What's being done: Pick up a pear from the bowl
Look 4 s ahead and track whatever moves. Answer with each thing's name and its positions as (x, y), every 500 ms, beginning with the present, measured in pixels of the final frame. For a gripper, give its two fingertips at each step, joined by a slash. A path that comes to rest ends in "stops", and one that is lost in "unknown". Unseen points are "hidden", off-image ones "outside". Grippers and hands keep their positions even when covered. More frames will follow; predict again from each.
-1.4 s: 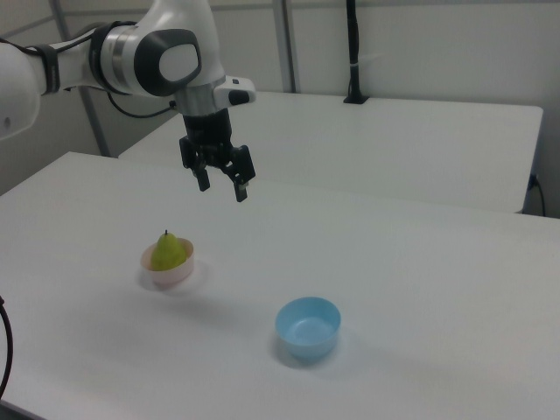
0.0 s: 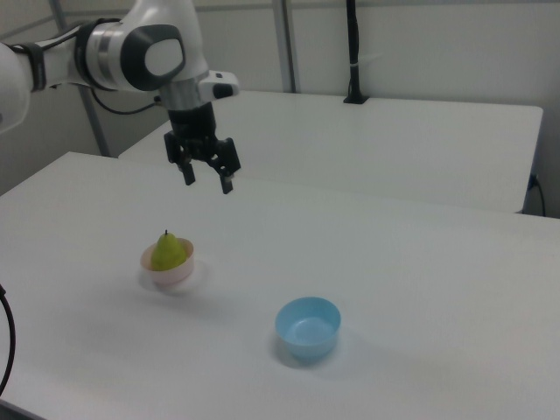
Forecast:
green pear: (168, 254) (168, 254) (168, 254) (168, 254) (177, 250) (199, 240) (221, 231) (235, 237) (241, 260)
gripper: (229, 193)/(194, 185) (181, 197)/(146, 194) (177, 232)/(143, 230) (182, 251)/(152, 250) (180, 253)/(157, 252) (171, 222)/(148, 220) (227, 215)/(203, 211) (249, 243)/(225, 239) (254, 261)/(229, 256)

